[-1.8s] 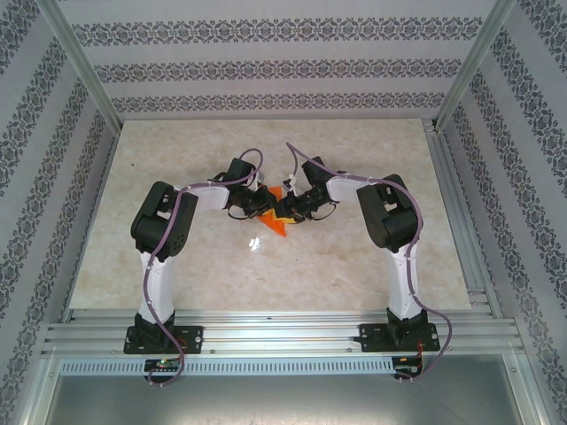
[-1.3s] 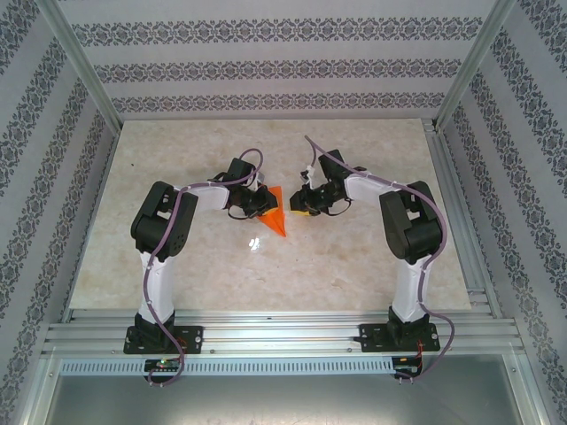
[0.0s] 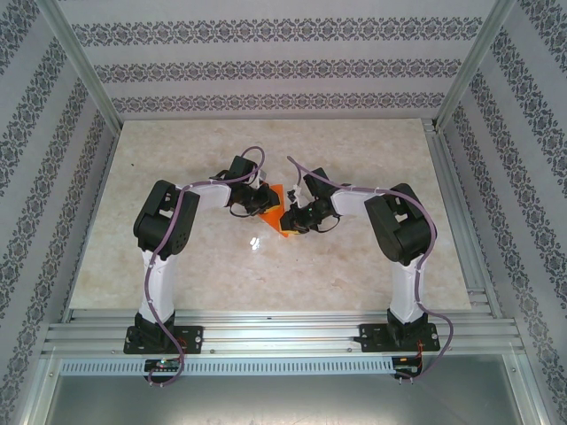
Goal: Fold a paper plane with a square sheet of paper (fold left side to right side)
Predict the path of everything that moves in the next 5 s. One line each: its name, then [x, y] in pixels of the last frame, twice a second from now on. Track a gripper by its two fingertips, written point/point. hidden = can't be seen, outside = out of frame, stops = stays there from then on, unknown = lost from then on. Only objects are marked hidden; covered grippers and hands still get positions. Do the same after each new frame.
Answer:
robot's left gripper: [277, 207]/[279, 206] [277, 207]/[280, 205] [278, 207]/[279, 205] [278, 207]/[279, 205] [278, 207]/[279, 205] [277, 204]/[280, 202] [270, 191]/[272, 190] [284, 212]/[284, 212] [284, 217]/[284, 217] [281, 211]/[281, 211] [271, 199]/[271, 198]

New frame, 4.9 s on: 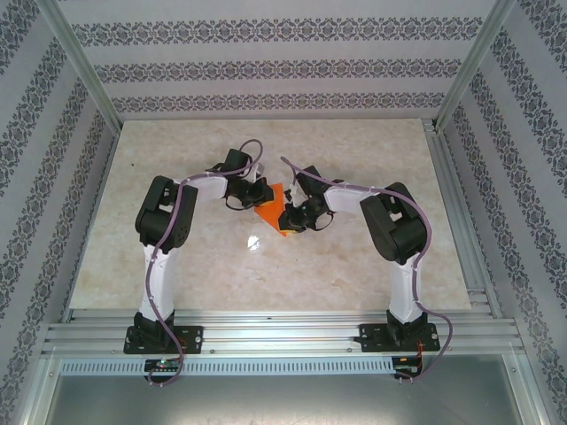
robot's left gripper: [272, 200]/[273, 200] [262, 185]/[263, 184] [236, 169]/[238, 167] [274, 193]/[275, 193] [275, 200]/[276, 199] [275, 200]/[276, 199] [276, 200]/[277, 200] [278, 203]/[279, 203] [277, 187]/[283, 184] [256, 177]/[265, 173] [249, 203]/[260, 199]
robot's right gripper: [279, 232]/[281, 233] [277, 231]/[280, 232] [277, 232]/[279, 232] [277, 232]/[279, 232] [277, 231]/[279, 232] [273, 224]/[276, 225] [277, 230]/[279, 230] [282, 242]/[284, 242] [296, 239]/[303, 240] [280, 208]/[288, 211] [276, 207]/[282, 209]

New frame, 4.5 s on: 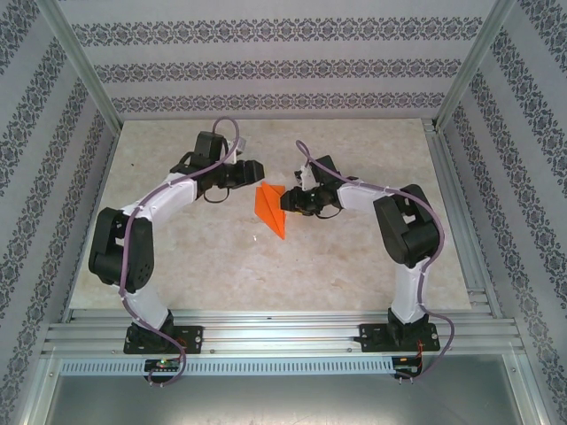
orange folded paper: [271, 206] [271, 206] [271, 199] [268, 188] [264, 181] [265, 177] [271, 170] [276, 158] [277, 160] [292, 185] [304, 206]
robot's left gripper: [255, 178]/[265, 174] [249, 203]/[260, 199] [251, 202]/[263, 194] [257, 179]/[264, 172] [260, 175]/[265, 168] [264, 172]/[265, 171] [267, 167]/[267, 167] [273, 153]/[273, 153] [272, 157]/[274, 154] [220, 152]/[231, 145] [197, 178]/[212, 171]
robot's right gripper: [279, 208]/[287, 211] [276, 207]/[282, 209] [277, 198]/[277, 198] [273, 185]/[273, 185] [271, 177]/[271, 177] [270, 177]/[270, 177] [285, 171]/[289, 177] [271, 187]/[275, 193] [277, 188]/[277, 188] [302, 199]/[302, 199] [314, 224]/[317, 221]

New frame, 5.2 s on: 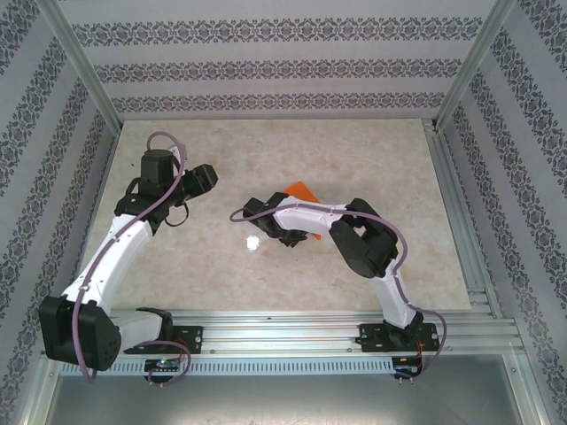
orange folded paper: [305, 206] [305, 206] [307, 207] [304, 210] [293, 213] [292, 218] [292, 218] [295, 220] [296, 224] stops
robot's left gripper: [197, 182]/[213, 174] [251, 210]/[262, 204] [286, 203]/[296, 197] [293, 199]/[293, 199] [286, 201]/[286, 201] [286, 205]/[286, 205] [284, 205]/[284, 205] [263, 198]/[275, 202] [285, 240]/[299, 251] [284, 236]/[298, 247] [286, 239]/[294, 245]
robot's right gripper: [301, 235]/[312, 225] [315, 192]/[336, 190] [335, 194]/[360, 203] [333, 204]/[347, 210] [310, 199]/[319, 202] [295, 198]/[301, 200] [299, 197]/[300, 198] [303, 200]/[303, 200] [305, 205]/[305, 205] stops

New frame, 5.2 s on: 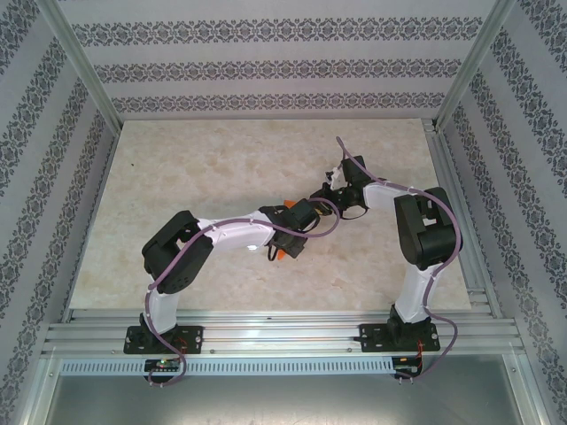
robot's left gripper: [290, 242]/[293, 245] [295, 237]/[295, 237] [300, 234]/[300, 234] [300, 231]/[300, 231] [298, 230]/[298, 230] [292, 228]/[299, 227] [291, 220]/[302, 220] [290, 225]/[305, 228] [292, 225]/[309, 230] [296, 228]/[306, 232] [299, 229]/[305, 231]
robot's right gripper: [306, 207]/[306, 207] [323, 197]/[330, 202] [316, 211]/[316, 211] [309, 213]/[309, 213] [305, 213]/[305, 214] stops

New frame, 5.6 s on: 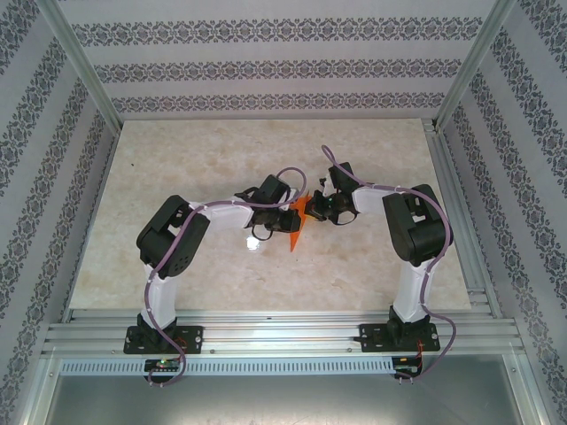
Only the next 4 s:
robot's left gripper: [297, 227]/[298, 227] [298, 226]/[299, 226] [299, 228]/[299, 228] [299, 228]/[299, 228] [299, 228]/[299, 228] [299, 228]/[299, 228] [295, 227]/[300, 226] [284, 222]/[294, 220] [286, 225]/[298, 223]

